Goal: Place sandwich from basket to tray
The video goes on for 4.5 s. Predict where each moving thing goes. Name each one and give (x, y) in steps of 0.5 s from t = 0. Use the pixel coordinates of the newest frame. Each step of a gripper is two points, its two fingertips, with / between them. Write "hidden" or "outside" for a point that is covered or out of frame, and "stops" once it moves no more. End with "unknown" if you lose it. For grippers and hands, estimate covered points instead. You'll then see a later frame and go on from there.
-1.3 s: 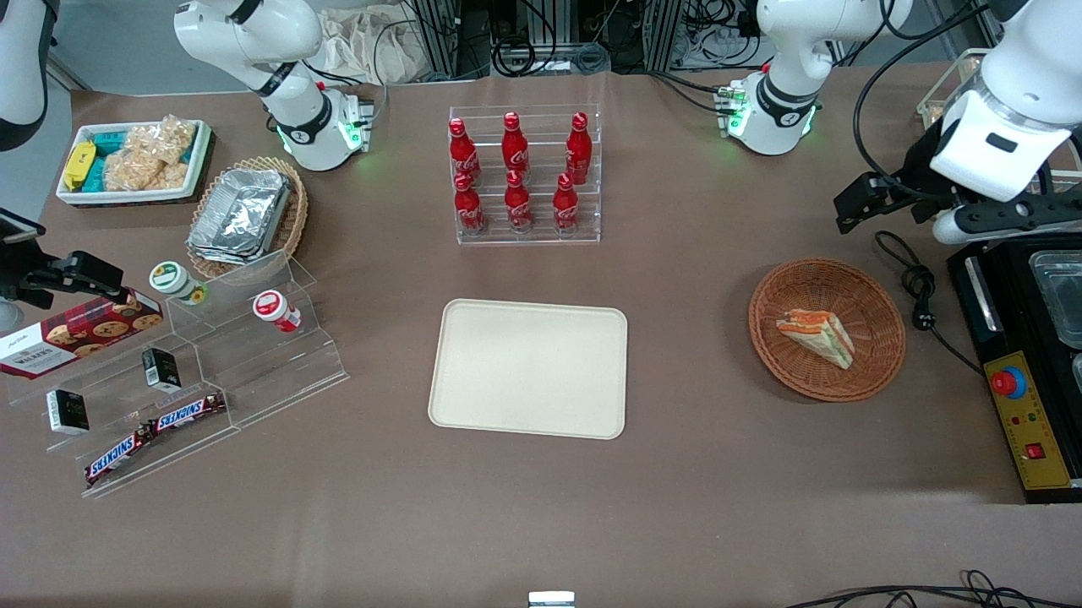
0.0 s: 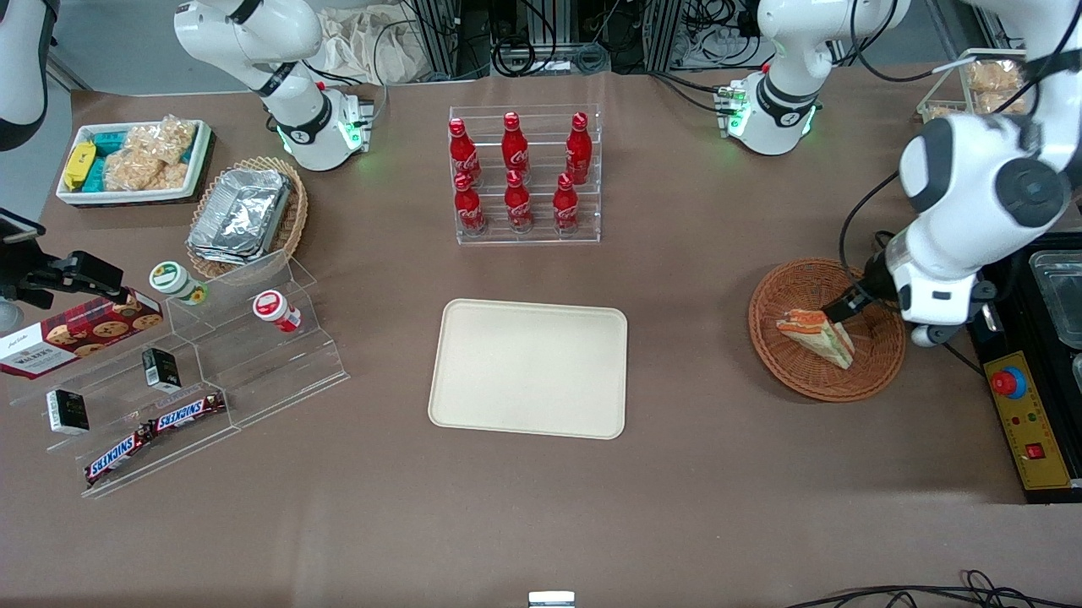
wrapped triangular sandwich: (817, 336) (817, 336) (817, 336) (805, 328) (721, 329) (630, 352) (607, 369) stops
gripper: (833, 321)/(870, 289) (808, 347)/(832, 311) (816, 349)/(831, 323) (842, 333)/(852, 320) (694, 313)/(705, 310) (614, 344)/(624, 344) (590, 361)/(615, 365) (596, 377)/(644, 380) (710, 349)/(770, 337) (825, 283)/(888, 275)

